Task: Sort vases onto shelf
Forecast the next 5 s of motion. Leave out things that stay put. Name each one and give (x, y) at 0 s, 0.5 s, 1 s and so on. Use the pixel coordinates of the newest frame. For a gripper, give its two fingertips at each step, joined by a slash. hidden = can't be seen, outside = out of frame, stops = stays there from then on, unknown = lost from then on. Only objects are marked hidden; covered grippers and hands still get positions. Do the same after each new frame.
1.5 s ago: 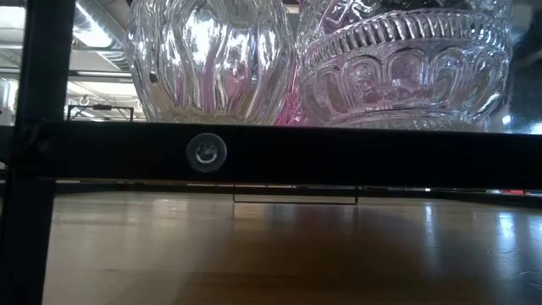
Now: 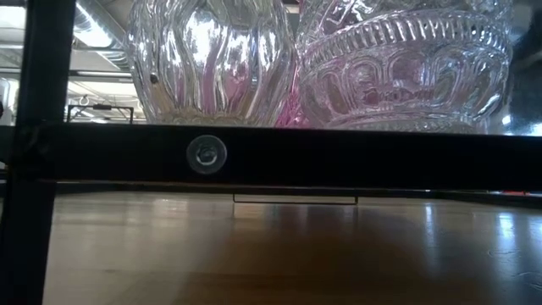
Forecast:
robot's left gripper: outside outside outside (144, 14)/outside (145, 115)/(146, 103) (136, 124)/(134, 112) stops
robot's right gripper: outside outside outside (442, 24)/(442, 24) (418, 92)/(418, 92) (422, 101)/(422, 101) (416, 103)/(416, 103) stops

